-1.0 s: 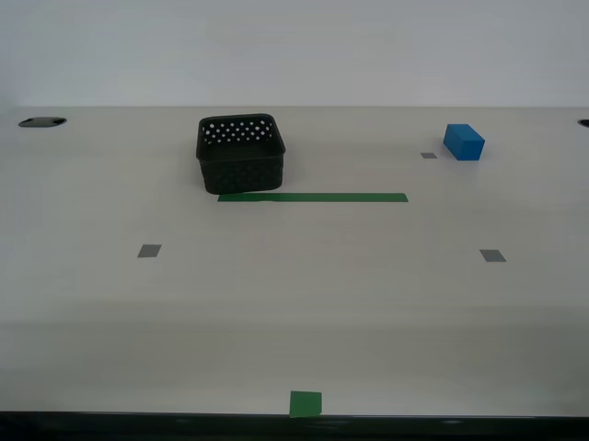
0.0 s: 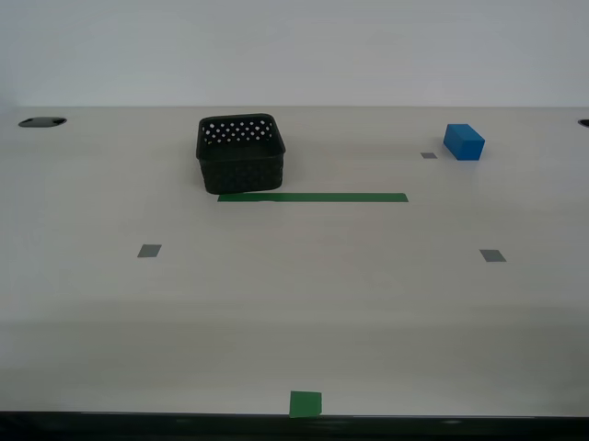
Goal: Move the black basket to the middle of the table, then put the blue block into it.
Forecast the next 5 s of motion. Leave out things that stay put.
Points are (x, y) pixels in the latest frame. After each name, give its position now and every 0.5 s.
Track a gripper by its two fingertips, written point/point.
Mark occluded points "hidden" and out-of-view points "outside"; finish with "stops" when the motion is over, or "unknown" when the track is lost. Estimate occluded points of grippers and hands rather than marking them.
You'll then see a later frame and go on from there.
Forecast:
black perforated basket: (240, 154) (240, 154) (240, 154) (240, 154) (240, 154) (240, 154) (240, 154) (234, 156) (274, 153) (310, 192) (308, 204)
robot's left gripper: outside outside (95, 1)/(95, 1) (160, 107)/(160, 107) (191, 73)/(196, 71) (175, 137)/(209, 130) (181, 164)/(212, 159) (197, 164)/(197, 164) (240, 157)/(240, 157) (263, 190)/(263, 190) (251, 184)/(282, 186)

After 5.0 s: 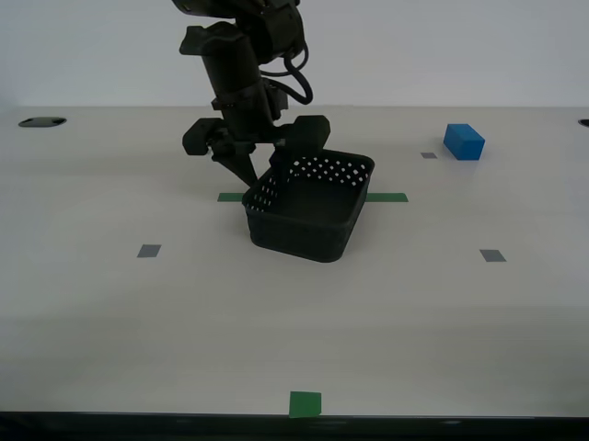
blue block: (464, 141) (464, 141) (464, 141) (464, 141) (464, 141) (464, 141) (461, 142) (467, 126) (415, 84) (352, 140) (328, 192)
robot's left gripper: (251, 188)/(277, 190) (268, 69)/(298, 66) (164, 34)/(179, 34) (140, 40)/(155, 41) (141, 39)/(156, 40) (142, 36)/(158, 36) (142, 35)/(158, 36) (143, 35)/(158, 36) (144, 33)/(159, 33) stops
robot's right gripper: outside outside outside outside (495, 31)/(537, 25) (452, 112)/(486, 109) (438, 163)/(470, 162) (452, 148)/(471, 148) (409, 88)/(429, 88) (313, 149)/(333, 144) (304, 167)/(336, 159)

